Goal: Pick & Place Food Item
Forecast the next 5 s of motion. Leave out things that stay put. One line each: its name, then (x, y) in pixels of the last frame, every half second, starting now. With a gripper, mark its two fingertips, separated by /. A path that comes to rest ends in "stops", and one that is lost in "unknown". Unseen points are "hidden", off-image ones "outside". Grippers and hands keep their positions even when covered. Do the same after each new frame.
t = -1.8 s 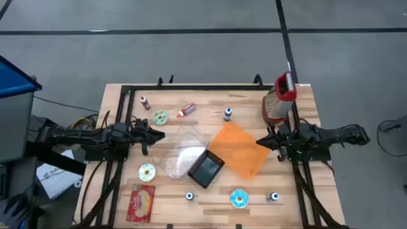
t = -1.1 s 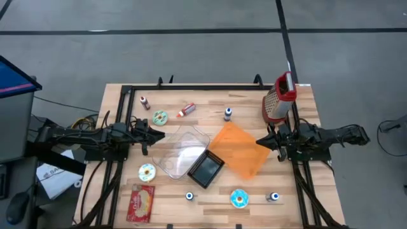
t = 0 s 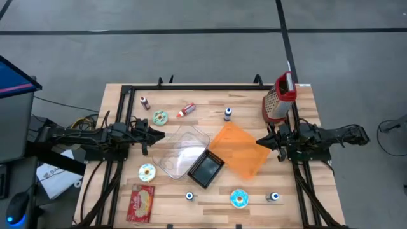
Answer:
robot's left gripper: (165, 134)/(165, 136) (161, 117)/(161, 118) (161, 117)/(161, 117) (165, 124)/(165, 124) (148, 102)/(148, 103) (146, 97)/(145, 98) (159, 97)/(160, 99) (157, 108)/(159, 110) (152, 117)/(153, 121) (156, 106)/(156, 115) (163, 104)/(161, 112)
robot's right gripper: (256, 142)/(256, 142) (256, 142)/(256, 142) (256, 142)/(256, 142) (272, 120)/(272, 120) (270, 114)/(270, 114) (275, 110)/(275, 110) (274, 113)/(274, 113) (277, 111)/(277, 111) (278, 111)/(278, 111) (282, 106)/(282, 106) (282, 103)/(280, 100)

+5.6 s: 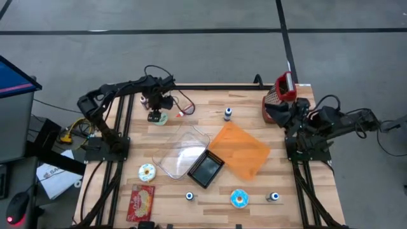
green frosted donut: (160, 118) (160, 118) (160, 117) (161, 117) (163, 117) (167, 114) (180, 99) (196, 96) (204, 96) stops
robot's left gripper: (158, 109)/(157, 117) (159, 112)/(159, 120) (161, 108)/(162, 116) (160, 108)/(160, 115) (160, 111)/(161, 116) (167, 110)/(168, 113) (180, 94)/(182, 98) (193, 89)/(197, 92) (201, 89)/(205, 92) stops
robot's right gripper: (266, 111)/(264, 106) (262, 113)/(260, 108) (260, 113)/(259, 108) (260, 113)/(259, 108) (260, 112)/(259, 108) (262, 110)/(260, 106) (248, 115)/(248, 110) (222, 112)/(226, 105) (212, 109)/(219, 100) (210, 103)/(217, 94) (202, 107)/(209, 97)

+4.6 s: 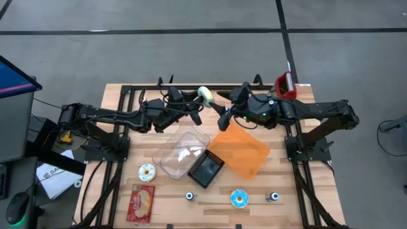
green frosted donut: (206, 97) (206, 97) (206, 96) (206, 95) (207, 96) (207, 96) (207, 95) (217, 120) (220, 147) (212, 160) (211, 160)
robot's left gripper: (203, 91)/(206, 94) (203, 91)/(207, 94) (204, 92)/(207, 95) (202, 91)/(205, 95) (202, 92)/(207, 97) (202, 95)/(207, 101) (191, 88)/(197, 95) (172, 84)/(178, 91) (169, 96)/(174, 104) (165, 101)/(170, 109) (165, 106)/(170, 114)
robot's right gripper: (208, 103)/(215, 94) (203, 106)/(210, 97) (205, 102)/(210, 95) (206, 99)/(212, 93) (207, 98)/(211, 94) (207, 98)/(212, 93) (208, 98)/(212, 94) (217, 122)/(221, 119) (219, 153)/(223, 149) (211, 163)/(214, 159) (210, 162)/(213, 159)

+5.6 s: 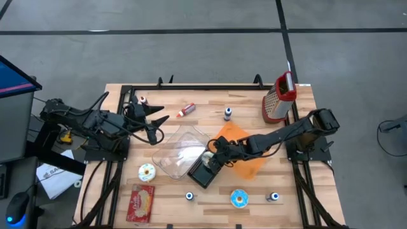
robot's right gripper: (210, 161)/(213, 158) (211, 162)/(214, 159) (211, 164)/(214, 161) (210, 162)/(214, 158) (210, 160)/(214, 156) (210, 162)/(211, 162) (208, 166)/(208, 166) (209, 165)/(209, 164) (210, 161)/(212, 158) (217, 155)/(221, 151) (245, 191)/(249, 186)

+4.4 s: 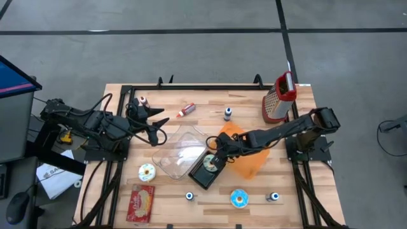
blue frosted donut: (239, 198) (239, 198) (239, 198) hidden (239, 198) (239, 198) (239, 198) (238, 198) (238, 198) (232, 204) (212, 187)
robot's left gripper: (165, 110)/(169, 117) (165, 110)/(169, 118) (169, 111)/(172, 119) (169, 115)/(172, 124) (170, 119)/(172, 128) stops
robot's right gripper: (215, 155)/(219, 151) (240, 180)/(245, 174) (241, 213)/(247, 207) (228, 206)/(235, 201) (229, 208)/(236, 204) (240, 201)/(247, 198) (242, 197)/(249, 194) (240, 199)/(248, 196) (241, 198)/(248, 195) (237, 203)/(241, 202) (214, 188)/(217, 187)

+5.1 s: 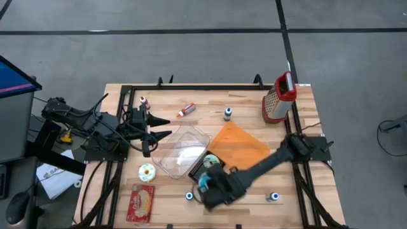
blue frosted donut: (207, 182) (208, 177) (209, 173) stops
robot's left gripper: (171, 122)/(172, 131) (170, 122)/(172, 131) (170, 122)/(172, 131) (170, 122)/(172, 131) (171, 123)/(172, 132) (171, 124)/(172, 133) (171, 124)/(172, 134) (162, 129)/(163, 138) (139, 154)/(139, 163) (134, 159)/(138, 168) (134, 163)/(142, 170)
robot's right gripper: (210, 180)/(214, 178) (211, 164)/(215, 161) (213, 169)/(217, 166) (211, 167)/(214, 164) (211, 170)/(214, 167) (212, 170)/(219, 166) (212, 169)/(218, 165) (213, 181)/(220, 178) (216, 177)/(222, 174) (220, 175)/(224, 171) (226, 171)/(230, 166)

